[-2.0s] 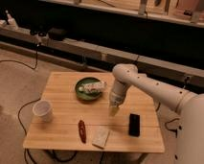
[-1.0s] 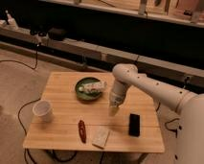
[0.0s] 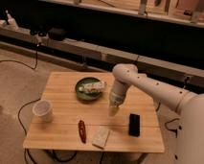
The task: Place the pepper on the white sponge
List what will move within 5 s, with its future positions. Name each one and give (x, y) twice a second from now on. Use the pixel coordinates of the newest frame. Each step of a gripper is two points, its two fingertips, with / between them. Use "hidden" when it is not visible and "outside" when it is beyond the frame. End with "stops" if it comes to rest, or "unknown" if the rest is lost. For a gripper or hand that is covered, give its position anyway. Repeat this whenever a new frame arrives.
robot's right gripper: (113, 116)/(113, 118) (113, 116)/(113, 118) (113, 116)/(113, 118) (112, 114)/(112, 116) (102, 109)/(101, 110) (101, 109)/(100, 111) (88, 113)/(87, 115) (82, 115)/(81, 117) (85, 112)/(78, 121) (87, 112)/(73, 127) (86, 116)/(71, 131)

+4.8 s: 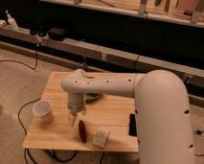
dark red pepper: (82, 131) (82, 131) (82, 131) (82, 131) (82, 131) (83, 130) (85, 130) (89, 129) (95, 131) (101, 135) (106, 139)
robot's right gripper: (86, 114)/(71, 129) (86, 119)/(71, 134) (91, 124)/(73, 138) (92, 127)/(74, 141) (89, 129)/(76, 138) (88, 129)/(78, 136) (88, 128)/(79, 135) (92, 125)/(83, 132) (100, 132)/(92, 141) (109, 136)/(101, 145) (107, 136)/(100, 145)

